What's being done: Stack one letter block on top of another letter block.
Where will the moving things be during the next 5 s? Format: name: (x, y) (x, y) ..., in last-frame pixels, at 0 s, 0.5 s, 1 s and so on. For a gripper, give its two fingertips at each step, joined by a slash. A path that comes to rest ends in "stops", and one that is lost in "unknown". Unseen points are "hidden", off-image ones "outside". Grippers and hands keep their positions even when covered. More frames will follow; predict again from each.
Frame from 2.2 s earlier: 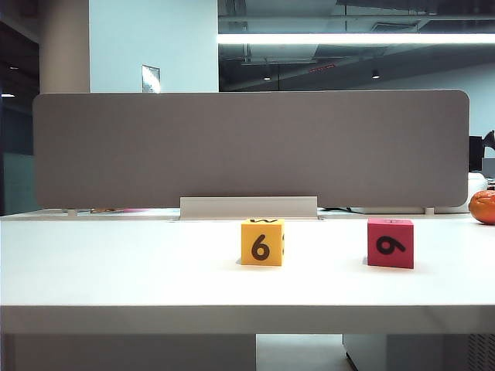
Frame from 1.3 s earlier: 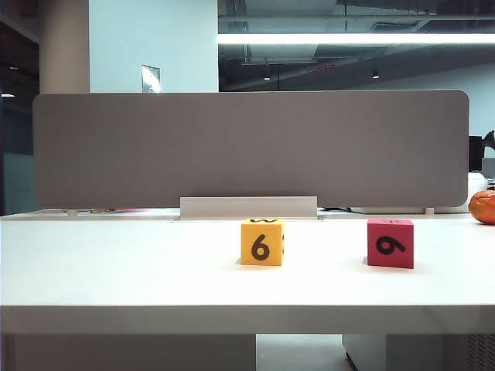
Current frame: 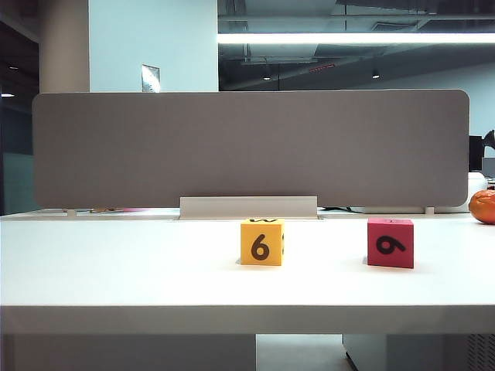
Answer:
red number block: (391, 243) (391, 243) (391, 243) (391, 243) (391, 243) (392, 243) (394, 243) (394, 243) (362, 206) (318, 179) (274, 173)
robot's right gripper: outside outside (468, 84)/(469, 84) (416, 130)/(419, 131) (362, 152)/(385, 154) (358, 223)/(403, 217) (370, 236)/(418, 230) (365, 251)/(419, 249) (367, 235)/(396, 235) (292, 176)/(319, 179) (259, 170)/(280, 172)

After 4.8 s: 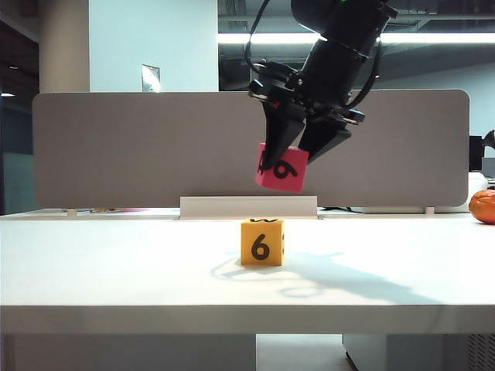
red number block: (282, 168) (266, 182) (268, 196) (269, 195) (269, 194) (268, 200) stops
robot's right gripper: (268, 171)/(289, 173) (253, 186)/(274, 187) (254, 200)/(276, 200) (248, 199)/(281, 200) (243, 199)/(285, 200) (242, 199)/(284, 200) (246, 195)/(288, 195) (236, 130)/(277, 134) (295, 111)/(296, 111) (370, 60)/(370, 60) (443, 67)/(444, 67)

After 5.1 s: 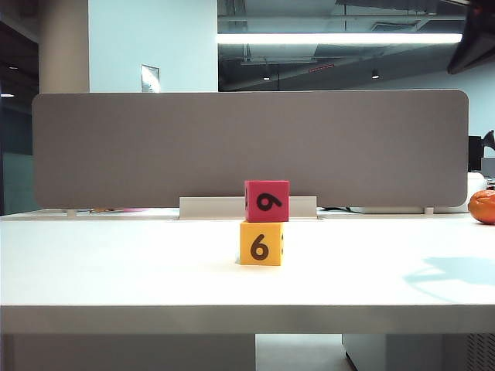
robot's right gripper: (453, 68)/(453, 68) (483, 75)/(484, 75) outside outside outside outside outside outside outside stops

